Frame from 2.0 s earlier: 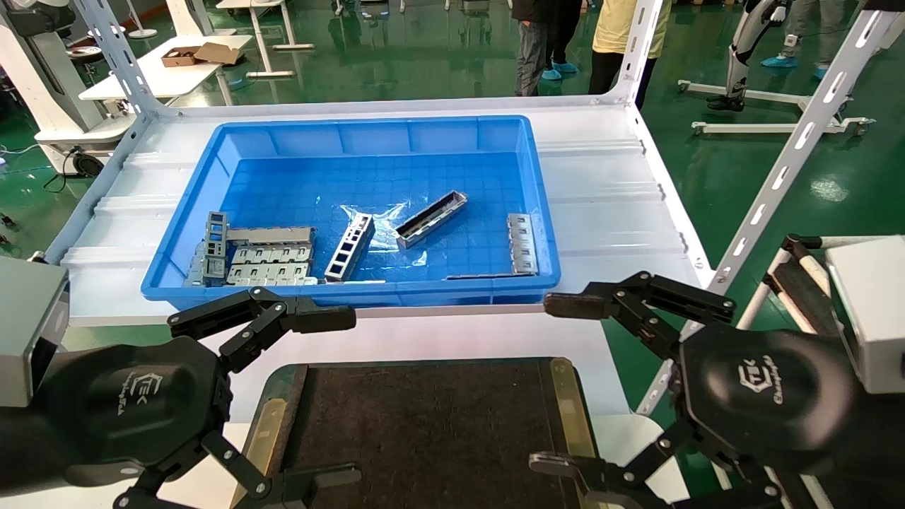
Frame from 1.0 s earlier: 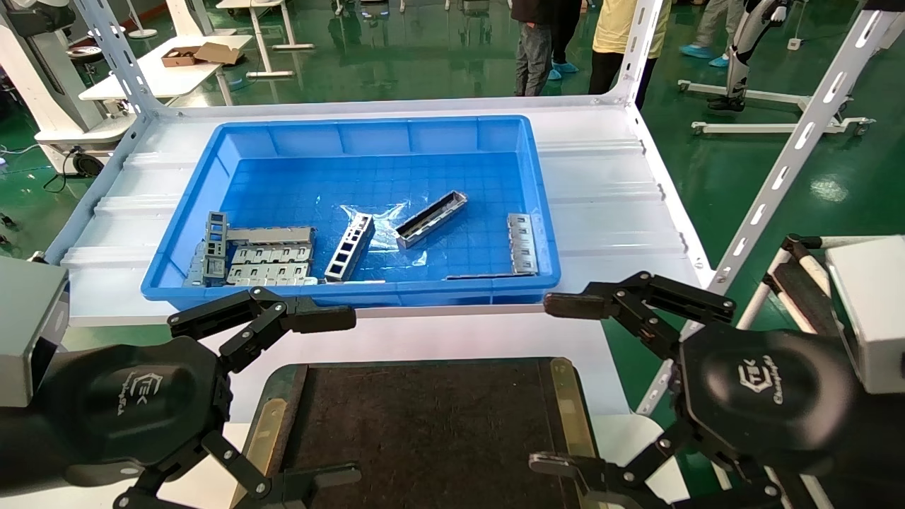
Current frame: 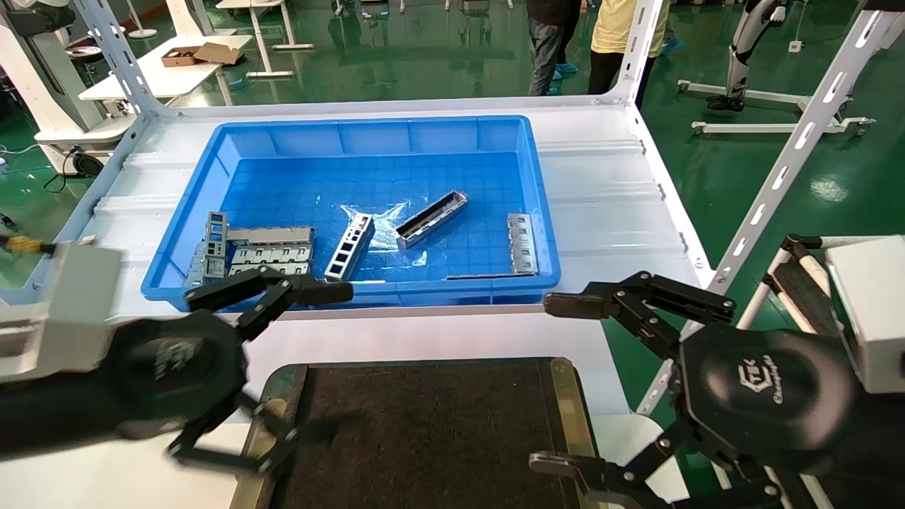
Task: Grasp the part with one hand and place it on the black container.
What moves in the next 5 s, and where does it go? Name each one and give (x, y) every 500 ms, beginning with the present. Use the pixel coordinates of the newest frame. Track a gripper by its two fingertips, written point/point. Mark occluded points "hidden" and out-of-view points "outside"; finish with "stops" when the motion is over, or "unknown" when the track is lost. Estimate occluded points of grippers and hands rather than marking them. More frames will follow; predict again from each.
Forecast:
silver metal part: (430, 219) (430, 219) (430, 219) (430, 219) (430, 219) (430, 219) (448, 197) (470, 169) (498, 226) (461, 362) (435, 421)
robot's left gripper: (362, 397)/(348, 298) (401, 267)/(372, 204) (434, 220)/(402, 174) (438, 226)/(407, 186) (434, 236)/(403, 200) (432, 240)/(408, 214) (434, 226)/(422, 213) (453, 183)/(445, 172) (473, 247)/(468, 232) (445, 388)/(441, 373) (425, 428)/(417, 418)
robot's right gripper: (590, 448)/(592, 325) (590, 448)/(592, 325) (590, 448)/(592, 325) (590, 448)/(592, 325) (588, 445)/(590, 327) (578, 428)/(581, 337) (567, 399)/(569, 359) (566, 382)/(566, 373) stops

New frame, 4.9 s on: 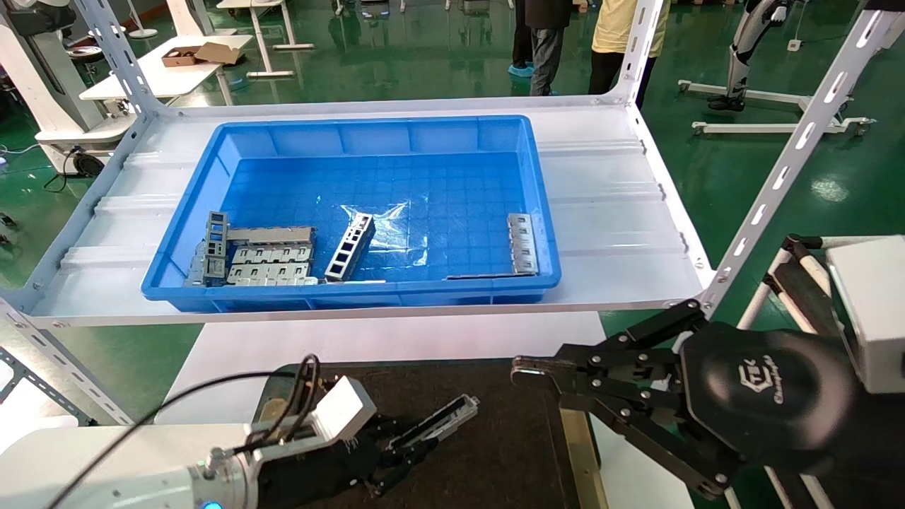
silver metal part: (434, 428) (437, 393) (440, 385) (437, 390) (434, 398) (427, 404) (421, 409) (421, 412) stops
robot's left gripper: (426, 430)/(419, 418) (432, 403)/(422, 399) (437, 391)/(427, 390) (436, 398)/(426, 398) (436, 408)/(426, 409) (425, 416)/(415, 416) (420, 421)/(410, 422) (423, 422)/(409, 424) (426, 413)/(398, 413) (398, 424)/(359, 409) (368, 439)/(330, 406)
robot's right gripper: (566, 381)/(566, 375) (566, 381)/(566, 375) (566, 381)/(566, 375) (566, 381)/(566, 375) (566, 381)/(566, 375) (566, 381)/(566, 375) (566, 381)/(566, 375) (566, 386)/(567, 370) (569, 407)/(572, 352) (582, 436)/(584, 332) (590, 447)/(591, 325)

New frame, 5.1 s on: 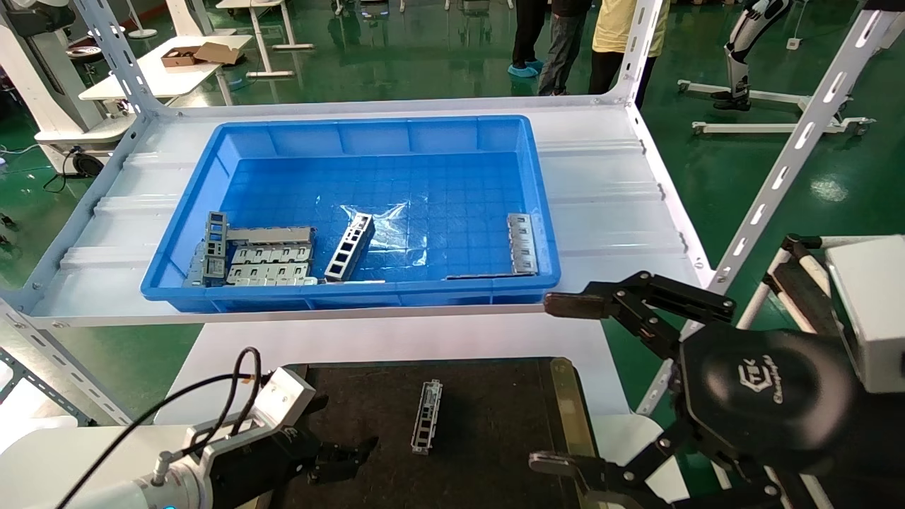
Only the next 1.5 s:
robot's left gripper: (364, 439)/(327, 405) (362, 438)/(329, 396) (365, 435)/(333, 390) (367, 433)/(335, 387)

